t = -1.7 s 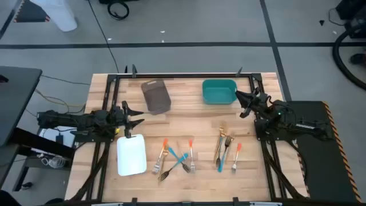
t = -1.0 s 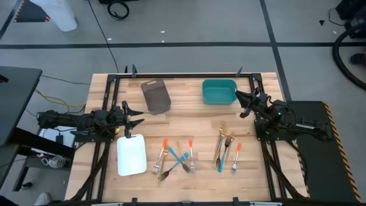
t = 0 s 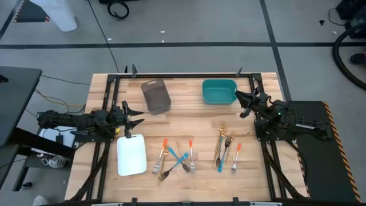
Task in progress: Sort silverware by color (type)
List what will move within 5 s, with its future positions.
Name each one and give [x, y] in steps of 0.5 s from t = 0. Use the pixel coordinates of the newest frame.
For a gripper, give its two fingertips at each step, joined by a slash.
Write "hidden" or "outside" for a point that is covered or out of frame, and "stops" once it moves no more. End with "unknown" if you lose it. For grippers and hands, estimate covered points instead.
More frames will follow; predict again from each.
robot's left gripper: [144, 113]/[145, 119] [144, 113]/[145, 120] [144, 113]/[145, 119] [144, 113]/[144, 119] [143, 112]/[143, 117] [149, 115]/[150, 120] [157, 123]/[158, 129] [159, 133]/[161, 138] [171, 139]/[171, 146] [179, 144]/[178, 150] [173, 148]/[173, 154]
robot's right gripper: [235, 92]/[236, 91] [235, 92]/[236, 91] [235, 92]/[236, 91] [235, 92]/[236, 91] [236, 92]/[237, 91] [230, 100]/[230, 99] [222, 106]/[222, 105] [216, 113]/[216, 112] [210, 118]/[211, 117] [211, 122]/[211, 121] [214, 122]/[214, 121]

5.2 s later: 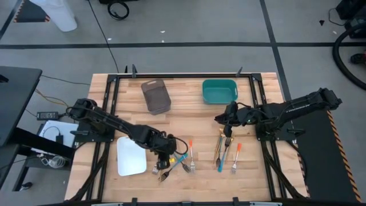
gold fork: [162, 166] [162, 166] [162, 166] [162, 166] [162, 166] [162, 166] [162, 166] hidden hidden [166, 156] [166, 149]
robot's left gripper: [169, 153]/[170, 159] [167, 153]/[168, 159] [162, 155]/[164, 161] [158, 158]/[163, 163] [162, 159]/[165, 163] [163, 158]/[168, 163] [162, 162]/[167, 166] [162, 162]/[165, 166] [164, 161]/[165, 162] [165, 158]/[166, 159] [168, 151]/[169, 151]
robot's right gripper: [214, 119]/[215, 117] [214, 116]/[214, 115] [216, 102]/[217, 100] [218, 93]/[219, 91] [218, 89]/[218, 88] [213, 93]/[214, 91] [212, 94]/[213, 92] stops

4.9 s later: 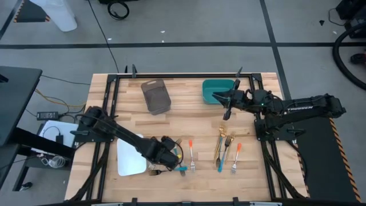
gold fork: [166, 151] [164, 141] [159, 130] [156, 121] [158, 122] [157, 117] [154, 116] [155, 115] [154, 114] [152, 108] [151, 101]
robot's left gripper: [167, 153]/[168, 154] [167, 144]/[168, 145] [166, 133]/[166, 134] [157, 120]/[157, 121] [162, 118]/[162, 119] [161, 114]/[162, 115] [160, 114]/[161, 115] [161, 114]/[162, 115] [161, 113]/[161, 114] [160, 110]/[160, 111] [158, 102]/[158, 103]
robot's right gripper: [212, 95]/[212, 93] [211, 99]/[212, 97] [211, 101]/[212, 99] [212, 98]/[213, 97] [212, 98]/[213, 97] [212, 96]/[212, 95] [210, 98]/[211, 97] [206, 102]/[207, 101] [198, 104]/[199, 103] [201, 113]/[202, 112] [202, 119]/[202, 117]

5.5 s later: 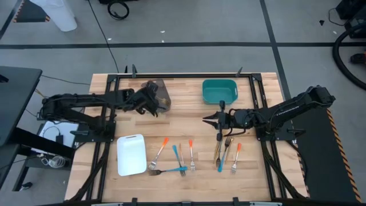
gold fork: [149, 95] [149, 92] [151, 93] [155, 96] stops
robot's left gripper: [156, 94]/[156, 94] [153, 88]/[153, 88] [156, 91]/[155, 91] [158, 96]/[157, 97] [159, 97]/[158, 98] [161, 96]/[158, 99] [158, 88]/[156, 91] [156, 92]/[154, 95] [159, 91]/[157, 94] [168, 105]/[167, 109] [173, 116]/[173, 120]
robot's right gripper: [202, 120]/[203, 119] [202, 123]/[202, 121] [202, 123]/[202, 121] [202, 123]/[202, 121] [202, 124]/[202, 122] [202, 124]/[202, 122] [202, 124]/[202, 123] [202, 125]/[202, 123] [202, 125]/[202, 123] [204, 125]/[204, 123] [209, 128]/[209, 127]

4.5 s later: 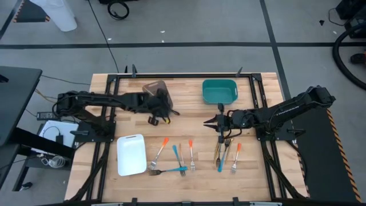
robot's left gripper: [168, 105]/[167, 109] [173, 116]/[173, 120] [171, 132]/[172, 136] [176, 143]/[175, 147] [182, 147]/[180, 151] [179, 144]/[178, 148] [172, 141]/[171, 145] stops
robot's right gripper: [204, 125]/[204, 123] [209, 128]/[209, 127] [209, 125]/[209, 124] [211, 129]/[212, 127] [213, 136]/[213, 135] [219, 140]/[220, 139] [218, 141]/[221, 138] [218, 136]/[223, 133] [219, 134]/[223, 133] [216, 134]/[219, 133] [213, 135]/[216, 134]

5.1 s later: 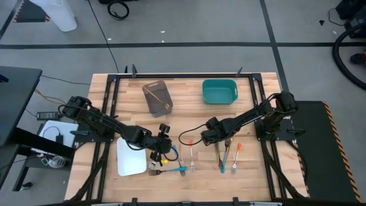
gold fork: [217, 144] [218, 141] [213, 138] [201, 133] [190, 126] [183, 122] [184, 126] [185, 131] stops
blue-handled fork: [219, 153] [230, 148] stops
blue-handled fork: [225, 155] [234, 157] stops
robot's left gripper: [171, 141]/[170, 145] [170, 141]/[169, 145] [169, 140]/[168, 145] [169, 147]/[168, 151] [168, 136]/[167, 140] [171, 131]/[171, 136] [178, 127]/[178, 133] [184, 128]/[182, 137] [187, 132]/[185, 139] [187, 134]/[186, 136] [186, 133]/[186, 135]
robot's right gripper: [213, 134]/[215, 133] [214, 133]/[214, 133] [207, 133]/[207, 133] [197, 130]/[197, 130] [184, 124]/[184, 123] [177, 119]/[177, 119] [178, 121]/[179, 121] [180, 132]/[180, 132] [180, 133]/[180, 132] [181, 133]/[180, 133] [180, 133]/[179, 128]

